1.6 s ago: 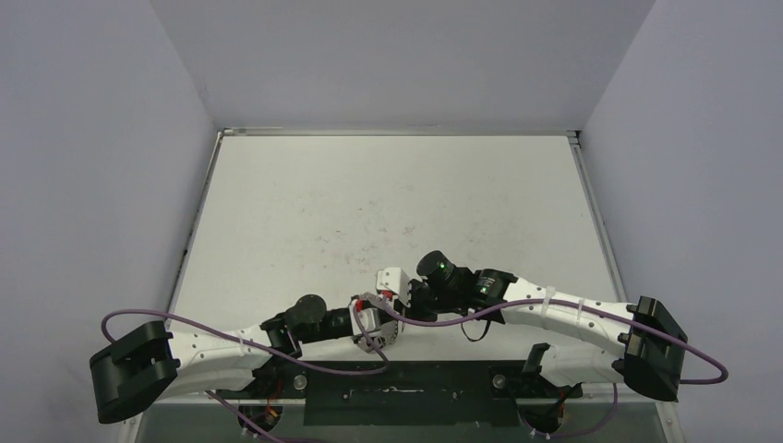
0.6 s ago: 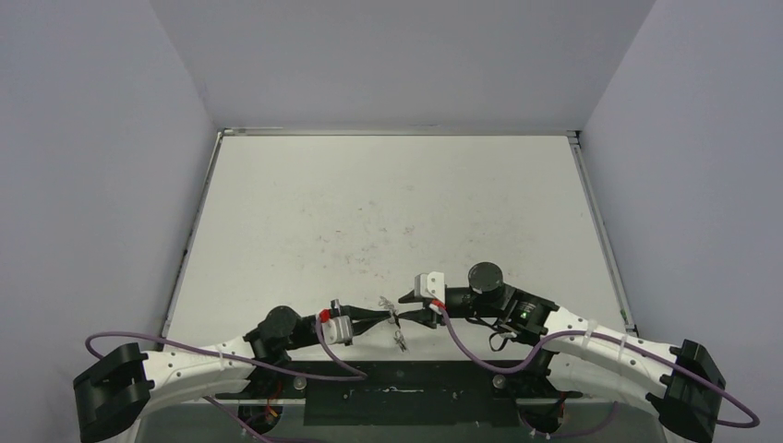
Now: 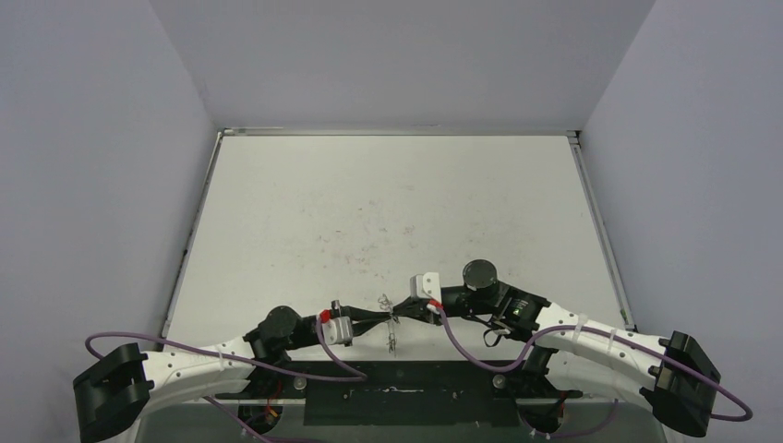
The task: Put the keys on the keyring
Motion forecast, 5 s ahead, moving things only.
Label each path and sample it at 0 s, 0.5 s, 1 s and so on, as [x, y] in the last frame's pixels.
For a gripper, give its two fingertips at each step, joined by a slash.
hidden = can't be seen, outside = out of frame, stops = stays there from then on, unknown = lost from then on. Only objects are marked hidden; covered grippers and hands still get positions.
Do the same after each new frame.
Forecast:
robot's right gripper: [392, 312]/[392, 309] [398, 305]/[398, 303] [413, 319]/[413, 316] [407, 317]/[407, 315] [406, 311]/[407, 308] [404, 310]/[404, 307] [404, 310]/[404, 307] [403, 310]/[405, 294] [406, 305]/[408, 289] [391, 312]/[390, 298] [387, 308]/[387, 305]

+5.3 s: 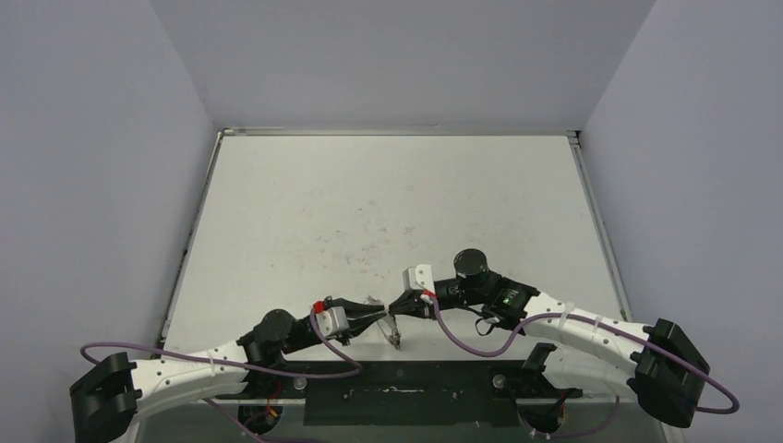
metal keyring plate with small rings: [385, 322] [382, 326] [380, 326] [378, 324] [377, 322] [375, 319] stops
robot's left gripper: [384, 306]/[386, 312] [380, 301]/[385, 312] [391, 308]/[394, 319] [399, 307]/[402, 317] [402, 313]/[403, 316] [399, 311]/[400, 314] [391, 308]/[392, 311] stops
robot's right gripper: [389, 310]/[389, 307] [402, 319]/[401, 316] [406, 317]/[406, 314] [405, 320]/[405, 317] [404, 319]/[404, 316] [406, 310]/[408, 297] [402, 314]/[402, 302] [396, 312]/[396, 305] [396, 311]/[396, 309] [394, 312]/[394, 309] [399, 316]/[399, 302]

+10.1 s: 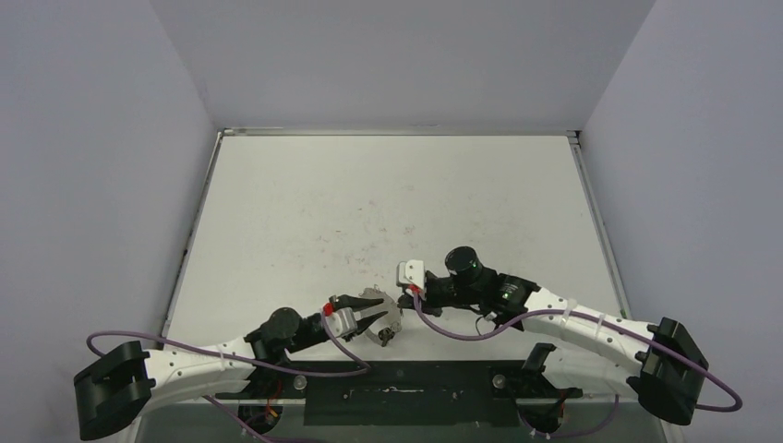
robot's left gripper: [384, 300]/[388, 310] [386, 308]/[390, 319] [398, 306]/[401, 317] [404, 312]/[405, 316] [404, 313]/[405, 315] [398, 308]/[399, 311] [392, 308]/[392, 311] [391, 308]/[392, 311] [388, 305]/[391, 313] [385, 307]/[389, 319] [393, 307]/[396, 318]
robot's right gripper: [398, 304]/[398, 301] [408, 317]/[409, 314] [406, 316]/[406, 313] [405, 316]/[405, 313] [405, 320]/[406, 306] [409, 315]/[410, 302] [397, 312]/[397, 302] [395, 310]/[395, 307] [396, 310]/[396, 308] [399, 314]/[399, 312] [399, 317]/[399, 314]

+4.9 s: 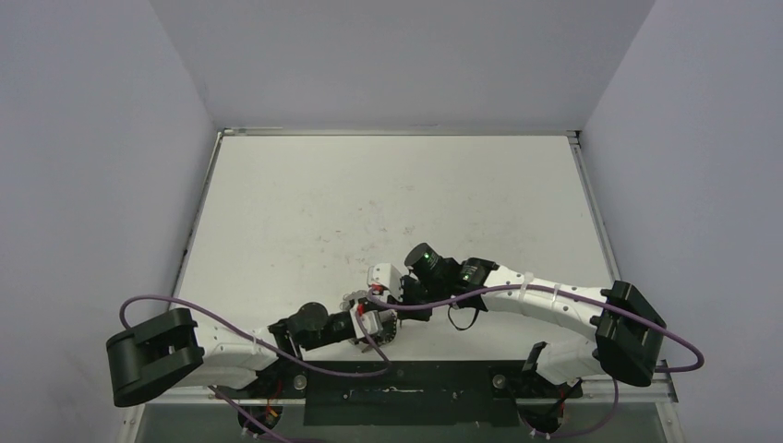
metal keyring plate with small rings: [369, 318] [371, 318] [369, 316] [368, 314] [368, 314] [367, 314] [365, 314] [363, 312] [365, 289] [367, 267] [363, 270]
small key with black tag: [399, 322] [400, 322] [397, 317] [395, 316] [393, 316] [392, 317] [390, 315] [387, 312] [390, 300] [391, 264] [397, 253]
robot's left gripper: [391, 307]/[395, 318] [397, 312]/[397, 315] [392, 309]/[393, 312] [390, 307]/[391, 310] [390, 307]/[391, 309] [389, 306]/[390, 309] [387, 306]/[388, 308] [384, 301]/[385, 304] [383, 266]/[384, 268] [373, 229]/[375, 231] [313, 203]/[344, 212]
robot's right gripper: [399, 317]/[399, 314] [400, 317]/[400, 314] [405, 308]/[406, 298] [397, 312]/[397, 301] [396, 310]/[396, 307] [395, 310]/[395, 308] [401, 318]/[406, 290] [405, 304]/[420, 266] [422, 278]/[446, 251] [434, 269]/[461, 248] [440, 262]/[469, 245]

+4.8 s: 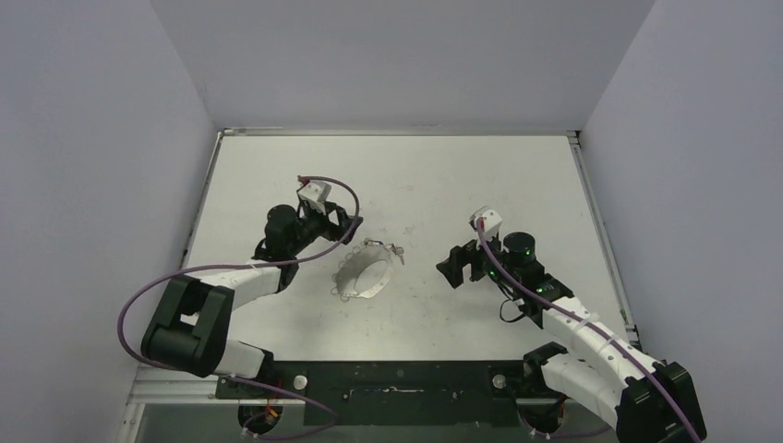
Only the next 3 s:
robot's left gripper: [336, 204]/[362, 217] [277, 215]/[313, 216] [252, 246]/[291, 243] [251, 251]/[288, 251] [250, 228]/[285, 227] stops
robot's right gripper: [438, 265]/[465, 246] [447, 252]/[478, 237] [487, 237]/[528, 232] [504, 240]/[543, 242] [503, 231]/[541, 234] [509, 219]/[545, 225] [509, 222]/[545, 228]

